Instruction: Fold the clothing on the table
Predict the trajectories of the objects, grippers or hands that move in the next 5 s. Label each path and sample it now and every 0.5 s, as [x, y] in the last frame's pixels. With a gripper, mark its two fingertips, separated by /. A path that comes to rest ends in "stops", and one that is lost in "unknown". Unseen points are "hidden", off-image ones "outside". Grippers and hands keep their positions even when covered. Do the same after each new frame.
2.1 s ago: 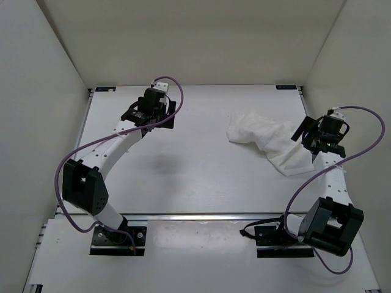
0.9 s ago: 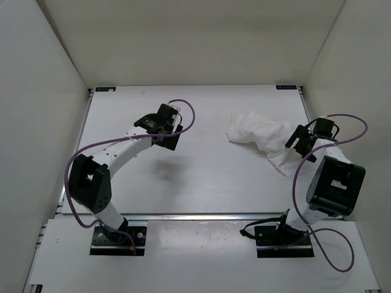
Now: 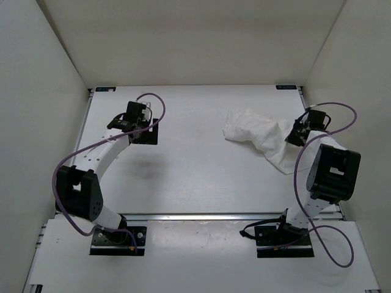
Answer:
white pleated skirt: [269, 140] [234, 144] [228, 150] [225, 156] [219, 161] [198, 163] [193, 170] [202, 178] [188, 181] [182, 184] [207, 186]
robot's left gripper: [135, 140]/[155, 141] [147, 125]/[166, 126] [161, 120]/[179, 123] [189, 124]/[204, 133] [160, 127]/[177, 131] [132, 106]/[152, 105] [143, 87]/[164, 90] [170, 114]/[188, 117] [164, 121]/[181, 123] [148, 118]/[167, 118] [183, 139]/[199, 143]
robot's right gripper: [285, 140]/[285, 140] [229, 133]/[229, 133] [237, 156]/[249, 156] [224, 160]/[236, 161] [215, 159]/[215, 159] [173, 134]/[173, 134] [236, 162]/[236, 162] [225, 128]/[225, 128] [194, 131]/[194, 131] [191, 157]/[191, 157] [242, 165]/[253, 168]

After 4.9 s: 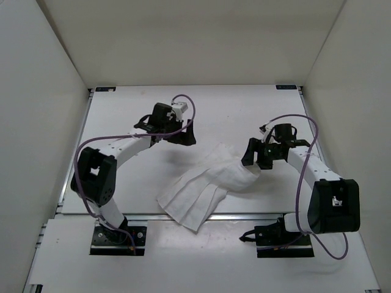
white pleated skirt: [207, 186] [207, 186] [208, 185] [209, 184] [209, 187] [195, 122] [176, 131] [156, 195] stops
robot's left gripper: [179, 138]/[196, 141] [203, 135]/[217, 141] [212, 147]/[221, 152] [211, 146]/[224, 153] [218, 151]/[222, 153] [211, 109]/[211, 109] [177, 100]/[178, 101] [185, 160]/[201, 168] [172, 159]/[189, 168] [174, 181]/[189, 192] [179, 196]/[185, 200]
robot's right gripper: [240, 165]/[250, 168] [243, 171]/[254, 174] [247, 185]/[247, 185] [249, 154]/[249, 154] [247, 163]/[247, 163] [256, 116]/[256, 116] [255, 112]/[255, 112] [235, 154]/[242, 154] [214, 172]/[221, 171] [211, 183]/[215, 182] [212, 182]/[212, 182]

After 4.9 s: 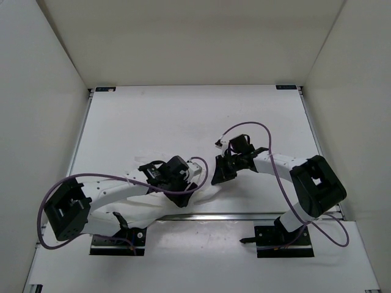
white pleated skirt: [156, 194] [161, 188] [203, 118] [204, 135] [202, 162] [205, 164] [206, 164] [209, 159] [210, 119] [205, 94] [202, 142]
robot's left gripper: [175, 193]/[187, 204] [188, 179]/[188, 179] [182, 85]/[182, 85] [172, 111]/[172, 111] [167, 134]/[181, 130] [173, 113]/[189, 113] [181, 129]/[197, 133] [187, 127]/[187, 127] [184, 109]/[184, 109] [163, 70]/[163, 70] [164, 105]/[164, 105]
robot's right gripper: [212, 183]/[212, 183] [218, 166]/[218, 166] [251, 91]/[251, 91] [241, 117]/[241, 117] [233, 125]/[236, 125] [232, 121]/[244, 120] [230, 133]/[233, 133] [240, 130]/[240, 130] [242, 101]/[242, 101] [235, 82]/[235, 82] [239, 106]/[239, 106]

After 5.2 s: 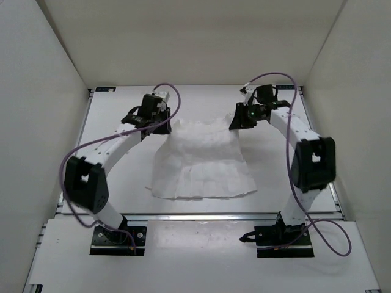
white pleated skirt: [202, 161] [202, 161] [202, 161] [201, 158] [201, 156] [220, 164] [217, 170] [215, 166] [213, 129] [212, 96] [202, 162]
robot's left gripper: [164, 128]/[172, 128] [155, 113]/[174, 112] [165, 130]/[182, 130] [168, 125]/[184, 124] [178, 124]/[181, 123] [185, 145]/[191, 145] [173, 140]/[186, 140] [178, 136]/[183, 136] [179, 116]/[180, 116] [177, 93]/[178, 94] [168, 151]/[169, 151]
robot's right gripper: [230, 128]/[233, 128] [232, 113]/[244, 112] [231, 127]/[241, 128] [230, 123]/[237, 123] [233, 120]/[233, 120] [231, 118]/[231, 118] [232, 128]/[232, 128] [233, 129]/[233, 129] [233, 102]/[233, 102] [249, 92]/[249, 92] [235, 161]/[235, 161]

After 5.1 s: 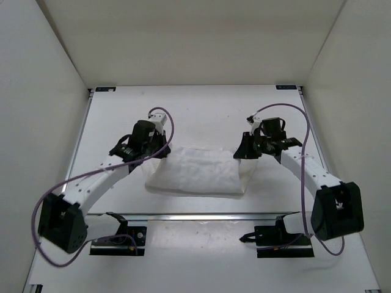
white pleated skirt: [200, 170] [199, 161] [199, 156] [199, 156] [197, 155] [199, 151] [202, 138] [195, 144] [190, 151] [187, 152] [183, 149]
robot's left gripper: [169, 149]/[170, 149] [169, 151]/[170, 151] [158, 139]/[172, 138] [155, 145]/[171, 145] [153, 158]/[167, 158] [156, 158]/[168, 159] [168, 154]/[180, 155] [170, 154]/[180, 153] [168, 155]/[178, 153] [156, 153]/[166, 149] [162, 135]/[168, 132]
robot's right gripper: [235, 156]/[235, 156] [230, 147]/[230, 147] [230, 133]/[244, 134] [235, 153]/[252, 153] [230, 152]/[242, 153] [233, 151]/[233, 151] [221, 116]/[221, 116] [189, 137]/[189, 137] [178, 149]/[178, 149] [177, 132]/[184, 129] [193, 155]/[193, 155]

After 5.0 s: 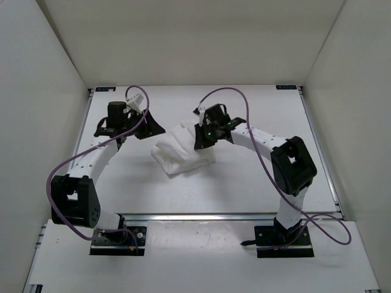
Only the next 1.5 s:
white pleated skirt: [183, 149] [178, 151] [178, 150] [175, 147]
robot's left gripper: [159, 132]/[165, 129] [165, 149]/[171, 146] [167, 163]/[170, 162] [150, 147]/[168, 143]
robot's right gripper: [195, 149]/[195, 149] [177, 163]/[177, 163] [191, 144]/[191, 144] [202, 138]/[209, 137]

